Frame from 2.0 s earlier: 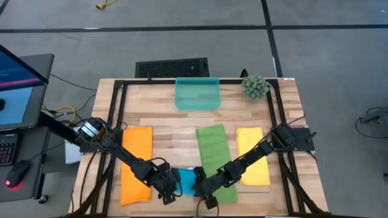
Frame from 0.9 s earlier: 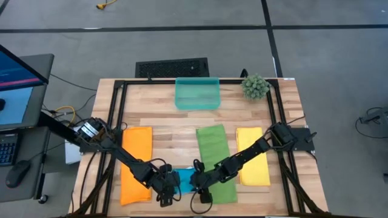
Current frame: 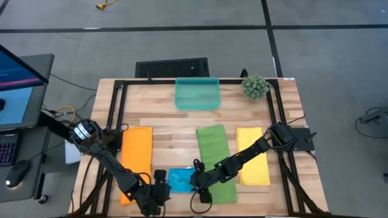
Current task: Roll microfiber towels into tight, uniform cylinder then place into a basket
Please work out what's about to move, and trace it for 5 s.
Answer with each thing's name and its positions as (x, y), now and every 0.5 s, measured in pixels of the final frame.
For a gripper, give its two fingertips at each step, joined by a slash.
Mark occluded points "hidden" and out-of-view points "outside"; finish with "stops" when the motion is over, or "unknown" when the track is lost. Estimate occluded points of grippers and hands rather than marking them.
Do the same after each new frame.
blue microfiber towel: (182, 180) (182, 180) (183, 180) (184, 179) (184, 181) (184, 189) stops
robot's left gripper: (172, 189)/(171, 198) (176, 188)/(175, 196) (176, 183)/(175, 191) (176, 182)/(176, 184) (175, 189)/(175, 190) (173, 200)/(173, 201) (176, 201)/(176, 201) (177, 198)/(177, 199) stops
robot's right gripper: (191, 190)/(190, 182) (191, 190)/(190, 182) (192, 191)/(191, 183) (192, 192)/(191, 184) (192, 192)/(190, 183) (197, 196)/(192, 185) (198, 205)/(192, 193) (198, 210)/(192, 199) (195, 201)/(190, 190) (194, 201)/(191, 191) (192, 197)/(192, 196)

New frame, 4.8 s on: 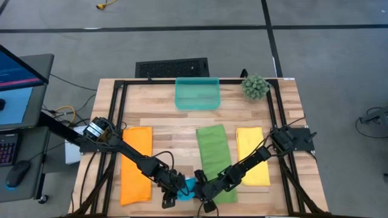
robot's left gripper: (177, 197)/(177, 198) (176, 196)/(176, 198) (174, 194)/(173, 200) (172, 198)/(170, 204) (171, 198)/(169, 204) (175, 194)/(172, 200) (176, 188)/(173, 198) (175, 189)/(174, 194) (170, 203)/(169, 204) (167, 201)/(167, 202) (165, 197)/(166, 198)

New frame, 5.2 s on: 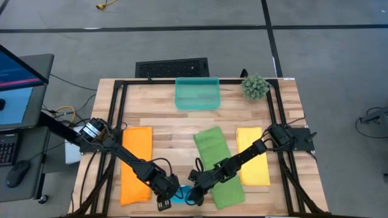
blue microfiber towel: (179, 194) (178, 195) (178, 195) (180, 188) (179, 186) (179, 186) (178, 184) (176, 182) (176, 180) (177, 178) (178, 178)
robot's left gripper: (164, 198)/(164, 199) (162, 200)/(163, 201) (164, 199)/(164, 199) (169, 192)/(169, 193) (170, 191)/(170, 191) (170, 191)/(170, 191) (170, 191)/(170, 192) (172, 189)/(172, 190) (170, 188)/(171, 194) (169, 186)/(169, 193) (177, 192)/(176, 199)
robot's right gripper: (188, 199)/(189, 196) (190, 204)/(189, 197) (195, 209)/(191, 201) (194, 204)/(189, 197) (191, 198)/(186, 191) (193, 200)/(189, 193) (188, 194)/(185, 187) (185, 184)/(184, 177) (184, 181)/(184, 174) stops

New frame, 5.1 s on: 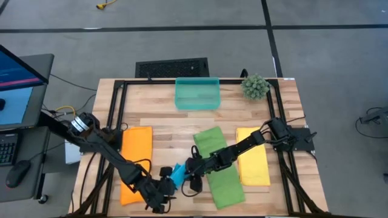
blue microfiber towel: (178, 177) (178, 175) (175, 173) (174, 172) (174, 172) (174, 171) (174, 172) (174, 172) (175, 173) (175, 168) (179, 154)
robot's left gripper: (178, 191)/(176, 198) (176, 181)/(176, 188) (167, 178)/(169, 184) (165, 175)/(167, 181) (164, 176)/(167, 181) (165, 176)/(168, 181) (165, 176)/(168, 181) (166, 175)/(168, 180) (167, 175)/(170, 180) (160, 173)/(163, 179) (151, 166)/(154, 172)
robot's right gripper: (184, 179)/(185, 173) (184, 179)/(185, 172) (184, 180)/(184, 173) (184, 180)/(185, 173) (186, 179)/(184, 171) (183, 171)/(181, 160) (180, 173)/(179, 163) (179, 180)/(178, 172) (179, 177)/(179, 176) (180, 174)/(180, 173) (182, 157)/(182, 156)

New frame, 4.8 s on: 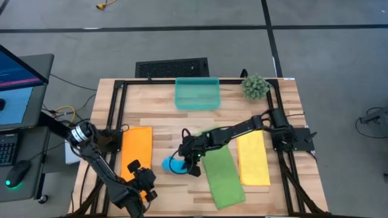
blue microfiber towel: (176, 165) (183, 137) (191, 108) (198, 81) (199, 68) (195, 84) (192, 90) (191, 96) stops
robot's left gripper: (152, 171)/(155, 176) (151, 154)/(154, 159) (154, 137)/(157, 142) (157, 137)/(160, 142) (159, 123)/(162, 128) (163, 118)/(165, 123) stops
robot's right gripper: (181, 167)/(181, 166) (186, 137)/(186, 136) (196, 98)/(196, 96) (201, 85)/(201, 84) (201, 65)/(202, 64) (199, 87)/(199, 86) (194, 92)/(194, 91) (194, 99)/(193, 98) (195, 99)/(194, 97) (195, 99)/(194, 97) (196, 102)/(195, 96)

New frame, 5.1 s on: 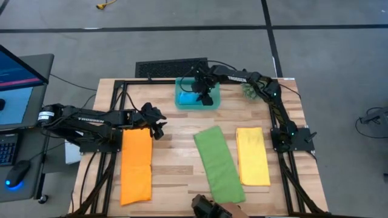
robot's left gripper: (164, 117)/(167, 122) (164, 115)/(166, 120) (164, 116)/(166, 121) (164, 116)/(166, 121) (164, 116)/(166, 121) (164, 116)/(166, 121) (166, 117)/(168, 122) (180, 124)/(181, 130) (198, 136)/(198, 142) (206, 147)/(206, 153) (202, 145)/(202, 151)
robot's right gripper: (197, 101)/(195, 95) (196, 102)/(194, 96) (196, 102)/(193, 94) (195, 92)/(194, 84) (203, 97)/(202, 90) (212, 118)/(208, 114) (219, 141)/(217, 134) (218, 146)/(219, 137) (216, 164)/(216, 154) (216, 175)/(216, 164) (215, 172)/(216, 161)

